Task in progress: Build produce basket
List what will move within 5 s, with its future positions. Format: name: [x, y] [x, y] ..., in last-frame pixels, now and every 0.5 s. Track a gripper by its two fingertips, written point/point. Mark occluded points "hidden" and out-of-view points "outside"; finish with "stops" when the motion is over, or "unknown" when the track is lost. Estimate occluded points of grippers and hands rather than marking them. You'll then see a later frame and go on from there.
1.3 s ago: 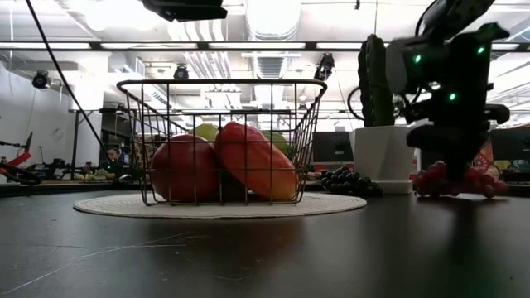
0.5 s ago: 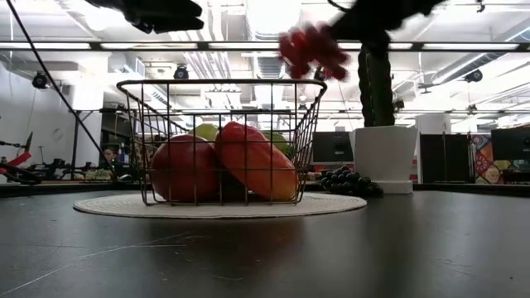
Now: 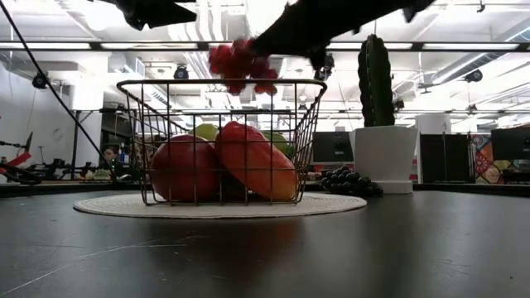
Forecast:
red grape bunch: [243, 66] [226, 89] [208, 112] [194, 130] stops
left gripper: [196, 15]/[195, 19] [193, 16]/[192, 21] [189, 18]/[188, 22] stops
right gripper: [246, 46]/[251, 51] [267, 61]/[275, 65] [288, 76]/[299, 79] [310, 96]/[324, 97] [338, 139]/[354, 137] [354, 168]/[372, 165] [355, 180]/[369, 179] [357, 187]/[368, 187] [359, 181]/[376, 179] [362, 176]/[384, 171] [354, 192]/[376, 189]

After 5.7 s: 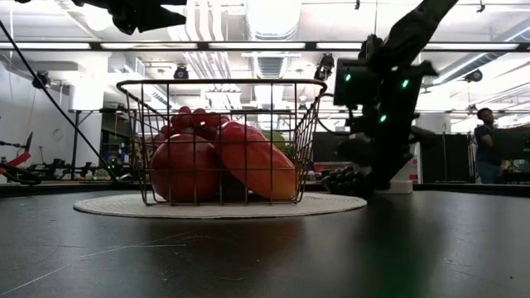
black grape bunch: [350, 181] [412, 180] [437, 185] [437, 185] [424, 171] [369, 111] [297, 52] [255, 59] [273, 96] [270, 121] [270, 121]
left gripper: [186, 17]/[185, 22] [186, 17]/[185, 22] [186, 17]/[185, 22] [186, 17]/[185, 22] [186, 17]/[185, 22] [186, 17]/[185, 22] [187, 16]/[185, 21] [187, 15]/[185, 20] [187, 15]/[185, 20] [182, 27]/[180, 32] [166, 48]/[165, 52]
right gripper: [364, 190]/[372, 190] [436, 179]/[446, 176] [435, 172]/[454, 171] [410, 187]/[430, 183] [404, 178]/[416, 175] [362, 101]/[369, 103] [296, 29]/[302, 37] [251, 30]/[258, 42] [260, 38]/[267, 58] [269, 33]/[271, 48] [296, 33]/[298, 36]

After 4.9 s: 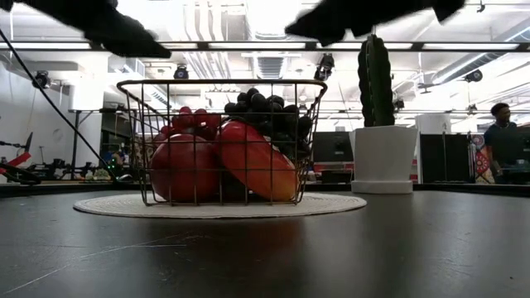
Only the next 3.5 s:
left gripper: [171, 52]/[170, 56] [147, 31]/[145, 36] [118, 29]/[116, 33] [121, 42]/[119, 47] [125, 64]/[123, 69] [126, 75]/[124, 79] [127, 81]/[125, 85] [127, 86]/[126, 90]
right gripper: [285, 29]/[287, 32] [341, 48]/[343, 52] [386, 45]/[388, 50] [412, 27]/[413, 32] [413, 40]/[414, 45] [409, 52]/[410, 56] stops

